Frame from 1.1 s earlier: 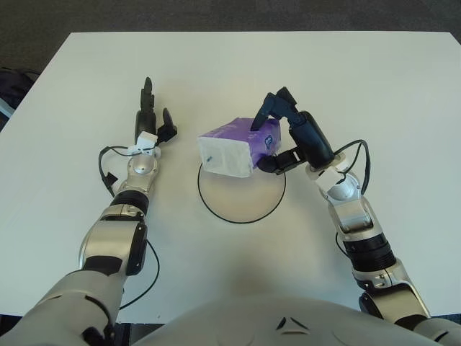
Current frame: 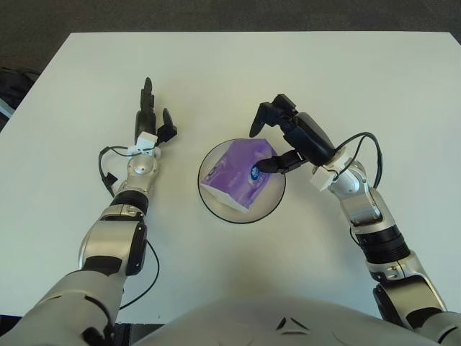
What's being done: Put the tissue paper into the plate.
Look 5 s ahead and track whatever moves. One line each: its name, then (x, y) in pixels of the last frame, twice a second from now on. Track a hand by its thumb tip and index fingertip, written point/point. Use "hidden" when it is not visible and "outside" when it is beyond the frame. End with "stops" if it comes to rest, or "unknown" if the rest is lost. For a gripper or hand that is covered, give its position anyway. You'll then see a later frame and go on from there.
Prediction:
right robot hand: (257, 165)/(251, 136) (260, 162)/(242, 115) (261, 160)/(243, 107) (263, 155)/(249, 99) (269, 134)/(266, 72) (280, 99)/(296, 36) (291, 83)/(311, 35) (294, 82)/(311, 46) (295, 84)/(308, 54) (295, 91)/(306, 65) (296, 103)/(307, 79)

